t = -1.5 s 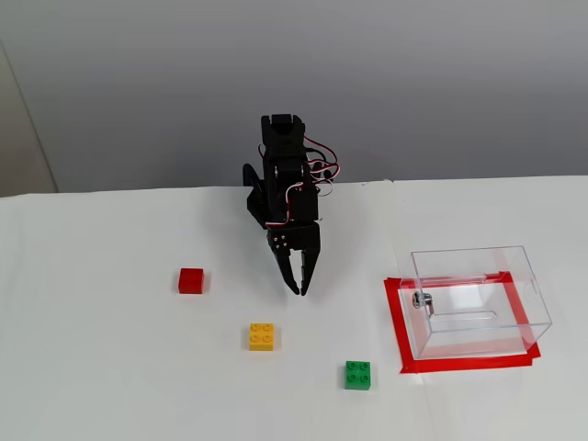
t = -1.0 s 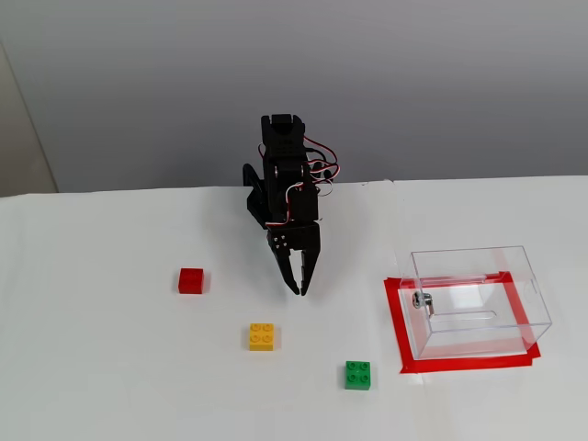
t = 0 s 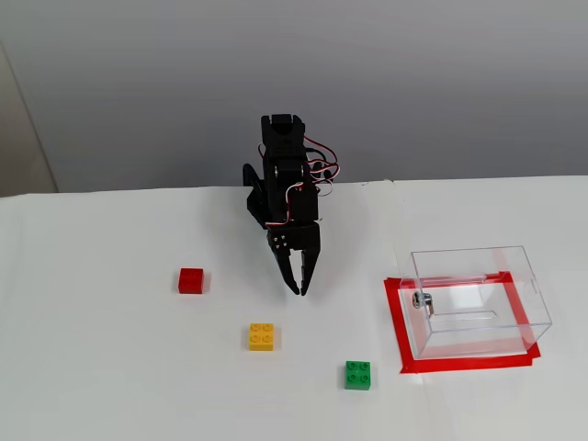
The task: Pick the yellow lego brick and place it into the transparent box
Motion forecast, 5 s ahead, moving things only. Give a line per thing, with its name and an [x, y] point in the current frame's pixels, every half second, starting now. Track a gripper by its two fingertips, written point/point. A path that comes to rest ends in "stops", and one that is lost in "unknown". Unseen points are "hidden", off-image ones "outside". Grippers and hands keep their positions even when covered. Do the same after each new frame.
black robot gripper: [298, 294]/[303, 295] [298, 294]/[303, 295] [298, 294]/[303, 295] [298, 294]/[303, 295] [308, 289]/[314, 289] [298, 268]/[311, 268] [229, 272]/[271, 277] [206, 292]/[254, 302] [201, 315]/[253, 319] [219, 327]/[270, 324] [208, 320]/[275, 322]

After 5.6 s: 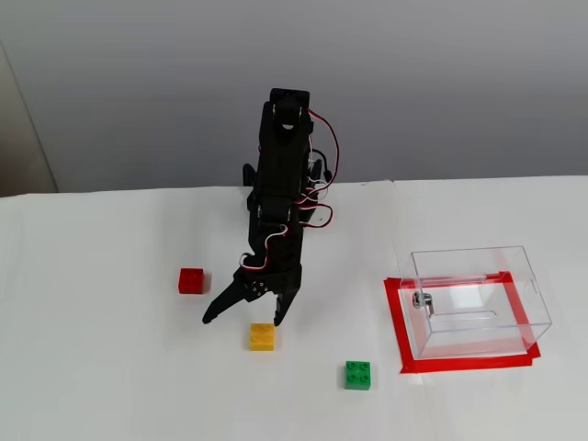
black robot gripper: [204, 322]/[276, 325] [210, 322]/[281, 325] [209, 328]/[280, 332] [210, 334]/[280, 336] [213, 339]/[279, 338] [219, 342]/[279, 339] [245, 345]/[280, 339] [262, 341]/[290, 334] [288, 325]/[322, 317] [233, 312]/[292, 316] [223, 315]/[286, 317]

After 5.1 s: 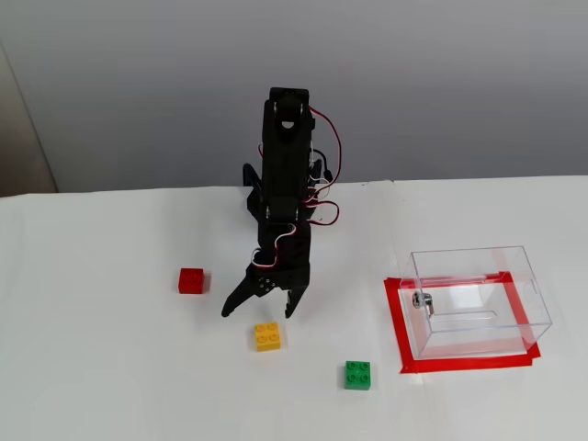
yellow lego brick: [267, 337] [267, 337] [267, 337] [269, 337] [271, 337] [330, 311] [406, 271] [455, 266] [479, 274] [461, 302] [442, 323]
black robot gripper: [223, 316]/[287, 318] [221, 328]/[286, 329] [223, 338]/[285, 337] [238, 342]/[284, 339] [256, 345]/[284, 340] [316, 322]/[341, 309] [395, 288]/[411, 264] [449, 284]/[458, 257] [474, 292]/[481, 265] [474, 301]/[485, 269] [447, 302]/[462, 274]

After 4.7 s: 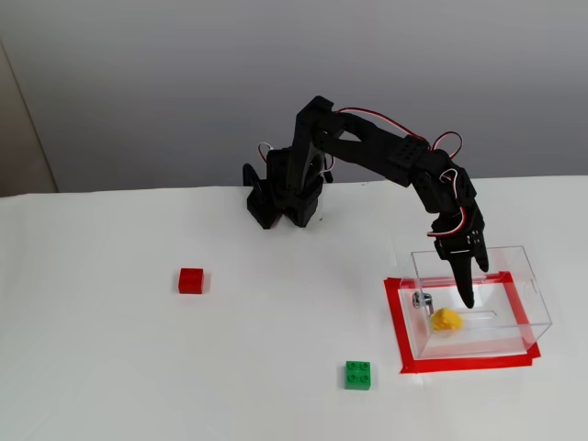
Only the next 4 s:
black robot gripper: [470, 307]/[485, 271] [431, 298]/[447, 276] [371, 287]/[383, 279] [313, 282]/[318, 283] [305, 290]/[311, 291] [300, 295]/[306, 296] stops

